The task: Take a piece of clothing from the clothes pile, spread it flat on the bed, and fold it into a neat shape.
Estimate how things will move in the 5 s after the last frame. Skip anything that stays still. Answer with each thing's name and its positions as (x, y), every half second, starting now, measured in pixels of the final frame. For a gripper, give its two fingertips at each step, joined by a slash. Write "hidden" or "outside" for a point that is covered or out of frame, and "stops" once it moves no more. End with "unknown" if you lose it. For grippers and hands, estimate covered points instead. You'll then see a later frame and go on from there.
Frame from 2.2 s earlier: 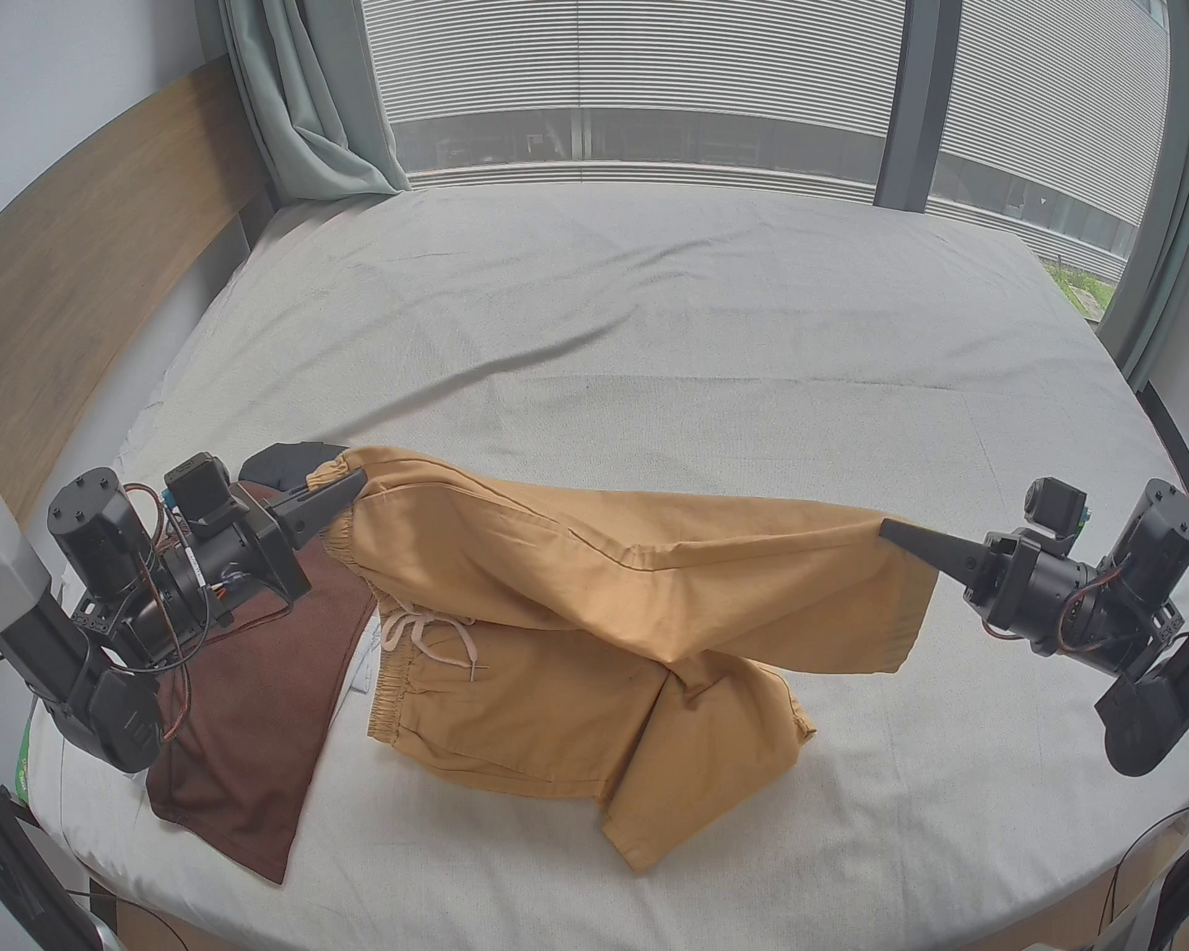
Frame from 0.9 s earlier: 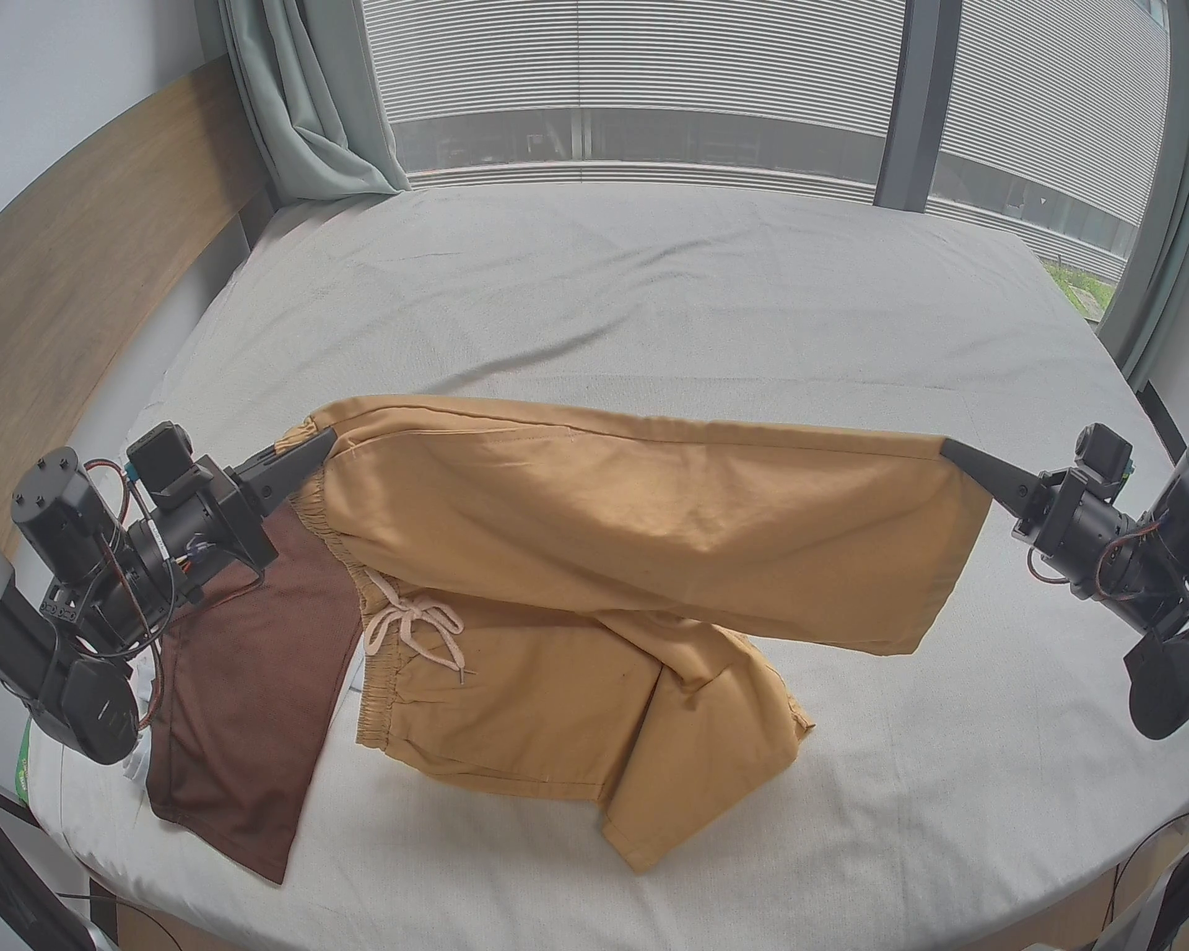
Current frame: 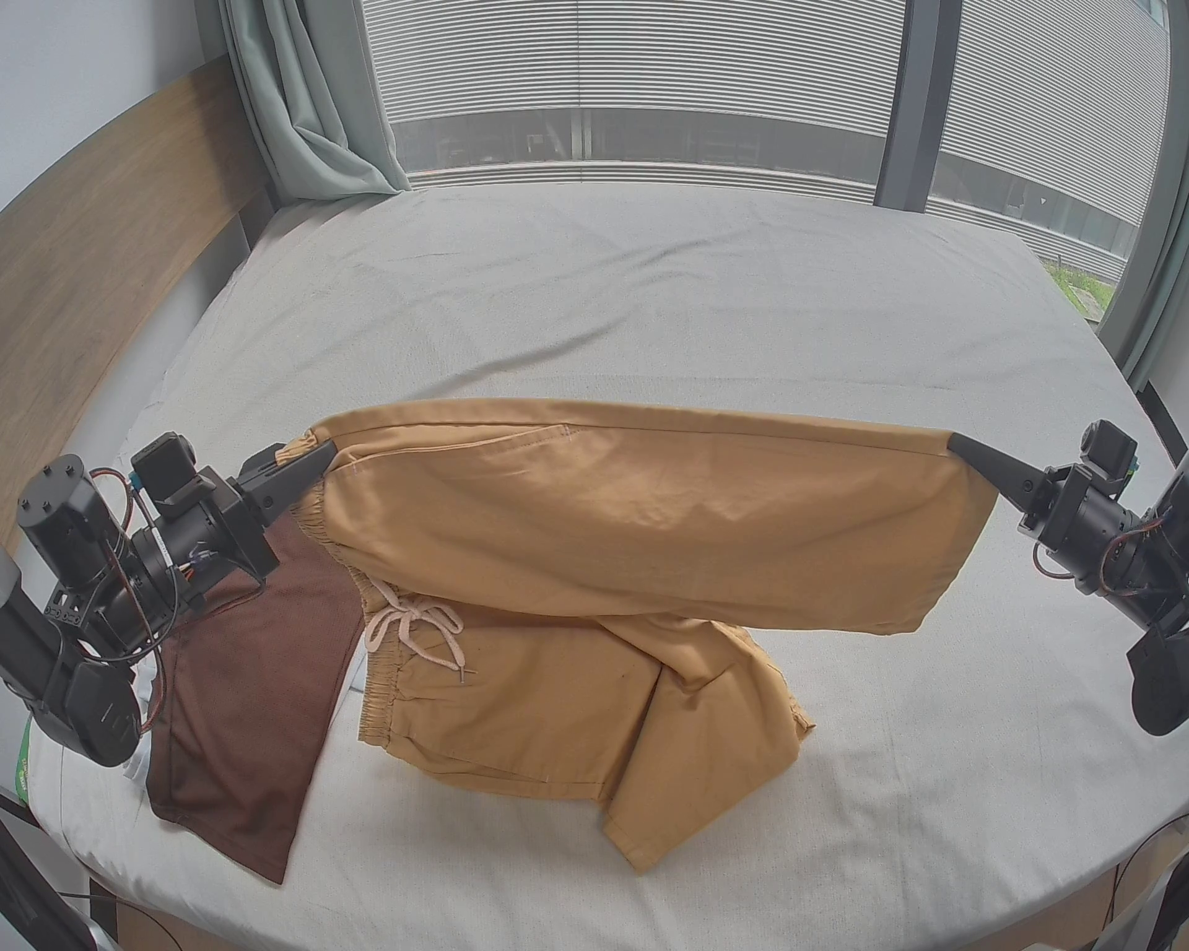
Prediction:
tan drawstring shorts: (626, 585) (626, 585) (623, 583) (619, 581) (613, 582) (611, 584) (610, 584) (606, 585) (604, 594) (601, 604) (598, 615)
robot's left gripper: (326, 449)/(329, 450) (327, 450)/(330, 451) (341, 464)/(343, 465) (351, 445)/(354, 445) (371, 433)/(374, 433) (390, 416)/(393, 416) (404, 423)/(407, 422) (405, 420)/(408, 419) (399, 424)/(423, 416) (402, 451)/(443, 427) (379, 492)/(422, 464)
robot's right gripper: (955, 437)/(955, 438) (958, 435)/(958, 435) (945, 407)/(945, 407) (917, 390)/(918, 391) (885, 387)/(885, 388) (856, 391)/(857, 392) (843, 391)/(844, 391) (825, 389)/(826, 389) (816, 389)/(819, 389) (806, 393)/(828, 398) (811, 449)/(833, 459)

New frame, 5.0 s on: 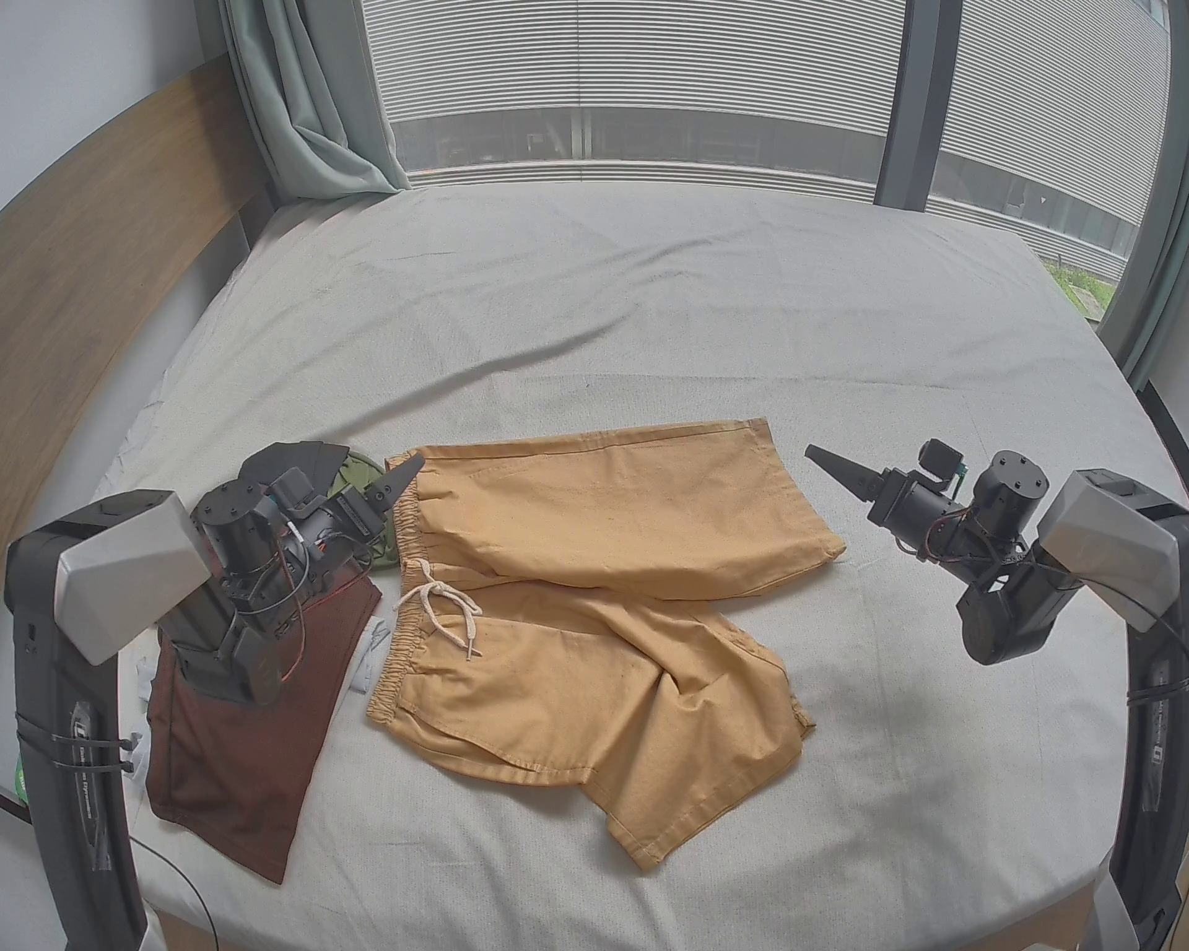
robot's left gripper: (379, 492)/(422, 464) (331, 526)/(379, 507) (315, 538)/(368, 548) (312, 543)/(371, 568) (313, 566)/(372, 605) (318, 590)/(376, 632) (323, 601)/(381, 644) stops
robot's right gripper: (811, 449)/(833, 459) (845, 488)/(862, 494) (857, 544)/(880, 526) (854, 561)/(879, 542) (847, 563)/(874, 546) (840, 577)/(870, 566) (827, 641)/(861, 637) (815, 697)/(851, 696) (794, 733)/(833, 733) (757, 753)/(796, 755) (747, 742)/(785, 743)

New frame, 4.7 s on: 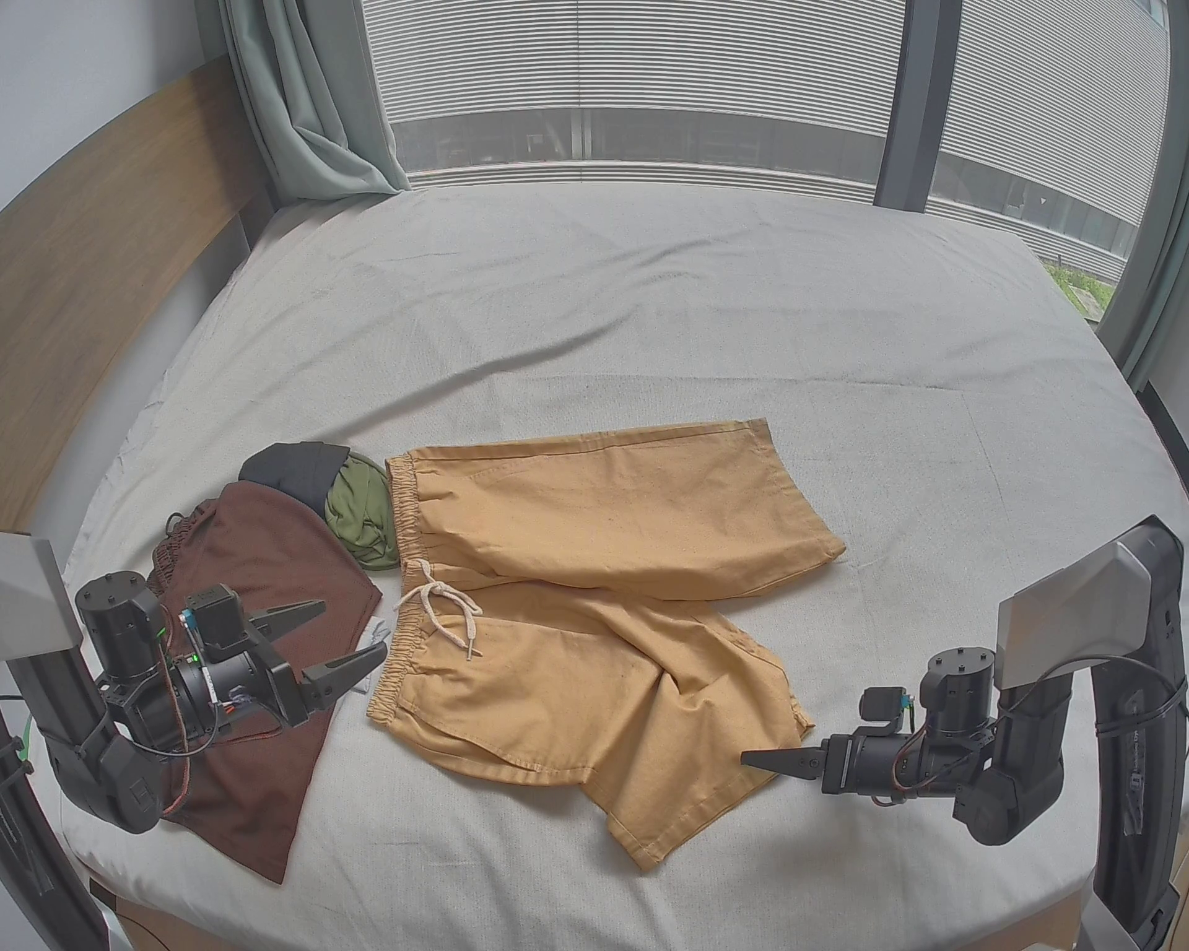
robot's left gripper: (325, 608)/(383, 650) (326, 608)/(384, 651) (329, 611)/(386, 655) (329, 611)/(386, 654) (330, 611)/(387, 654) (336, 615)/(392, 659) (336, 617)/(393, 661) (338, 620)/(394, 664) (338, 621)/(394, 665) (334, 625)/(390, 667) (341, 646)/(394, 669)
robot's right gripper: (744, 754)/(783, 754) (765, 718)/(802, 721) (793, 685)/(828, 691) (815, 688)/(817, 688) (838, 631)/(841, 632) (837, 594)/(839, 595) (832, 576)/(834, 576) (827, 569)/(829, 570) (816, 561)/(861, 572) (818, 626)/(865, 617) (817, 650)/(863, 630)

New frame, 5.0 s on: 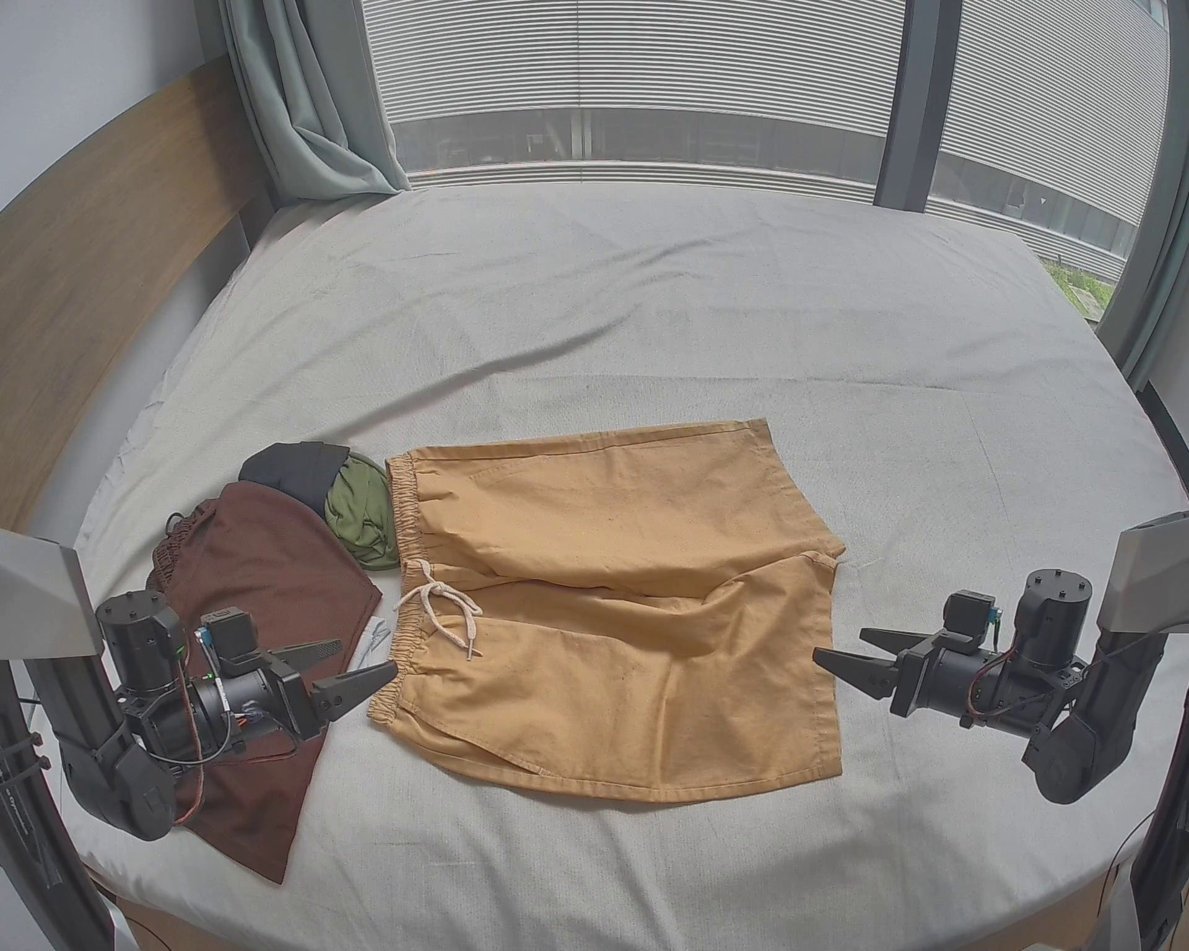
robot's left gripper: (341, 646)/(394, 669) (352, 672)/(402, 687) (362, 706)/(410, 708) (372, 716)/(417, 708) (391, 717)/(409, 714) (395, 713)/(398, 712) (390, 706)/(393, 705) (390, 705)/(393, 705) (391, 705)/(394, 705) (387, 726)/(390, 726) (364, 743)/(367, 744)
robot's right gripper: (817, 650)/(863, 630) (815, 651)/(861, 631) (812, 653)/(859, 633) (811, 654)/(858, 634) (811, 658)/(858, 637) (821, 696)/(866, 676) (815, 737)/(859, 723) (796, 773)/(841, 754) (816, 767)/(818, 766) (829, 779)/(832, 778) (847, 788)/(850, 786)

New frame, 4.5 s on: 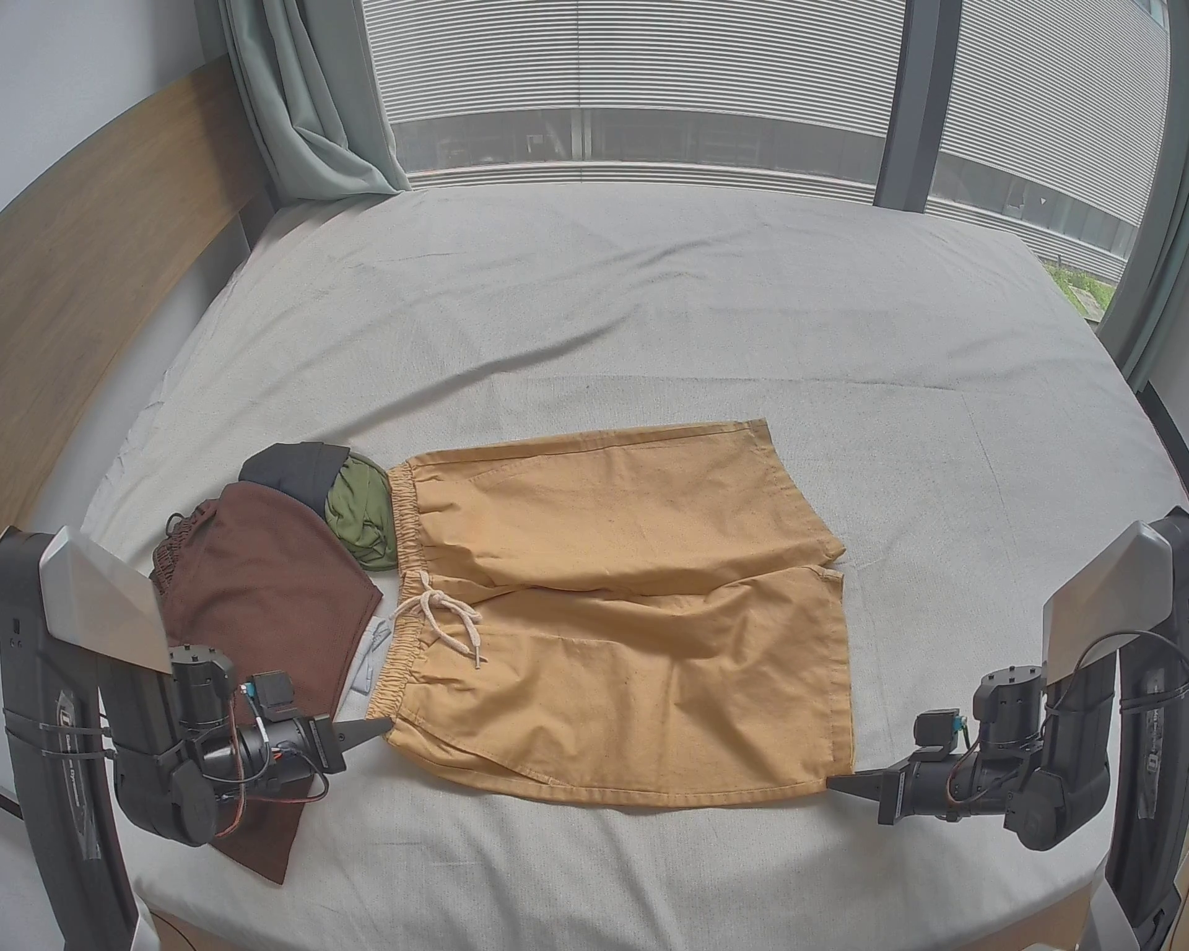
tan drawstring shorts: (619, 619) (619, 623) (619, 628) (618, 632) (618, 636) (617, 640) (615, 653) (615, 654) (613, 646) (610, 633) (607, 619)
robot's left gripper: (387, 726)/(390, 726) (364, 743)/(367, 744) (375, 759)/(378, 760) (375, 761)/(378, 762) (375, 761)/(378, 762) (375, 778)/(378, 779) (371, 807)/(374, 808) (371, 800)/(374, 802) (368, 769)/(371, 770) (377, 725)/(380, 726) (375, 694)/(378, 695)
robot's right gripper: (829, 779)/(832, 778) (847, 788)/(850, 786) (828, 798)/(866, 777) (808, 807)/(853, 781) (829, 795)/(832, 793) (841, 805)/(844, 803) (846, 812)/(849, 810) (847, 798)/(849, 795) (854, 763)/(856, 760) (864, 714)/(866, 712) (873, 659)/(875, 657)

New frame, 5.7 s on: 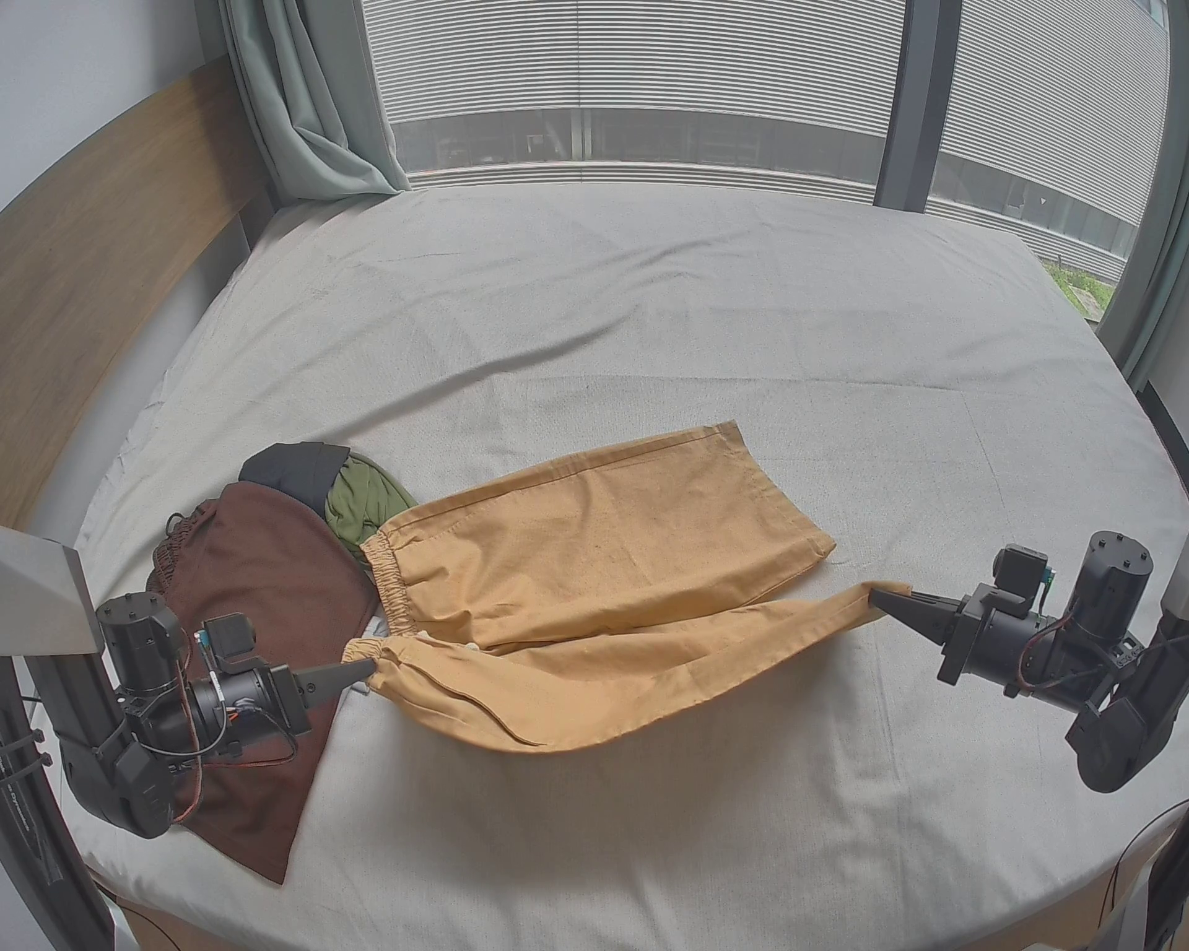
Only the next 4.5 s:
tan drawstring shorts: (604, 592) (612, 572) (619, 563) (618, 556) (617, 551) (616, 548) (614, 546) (613, 544) (609, 544) (598, 550)
robot's left gripper: (369, 666)/(371, 667) (360, 640)/(363, 640) (358, 629)/(361, 628) (352, 607)/(355, 605) (362, 603)/(364, 600) (366, 586)/(368, 584) (369, 568)/(371, 565) (373, 567)/(376, 564) (371, 562)/(375, 559) (337, 556)/(372, 518)
robot's right gripper: (873, 591)/(875, 589) (866, 529)/(868, 528) (847, 459)/(848, 459) (826, 429)/(828, 429) (806, 410)/(809, 410) (788, 408)/(790, 409) (782, 398)/(784, 398) (774, 402)/(776, 403) (768, 397)/(773, 398) (753, 404)/(788, 410)

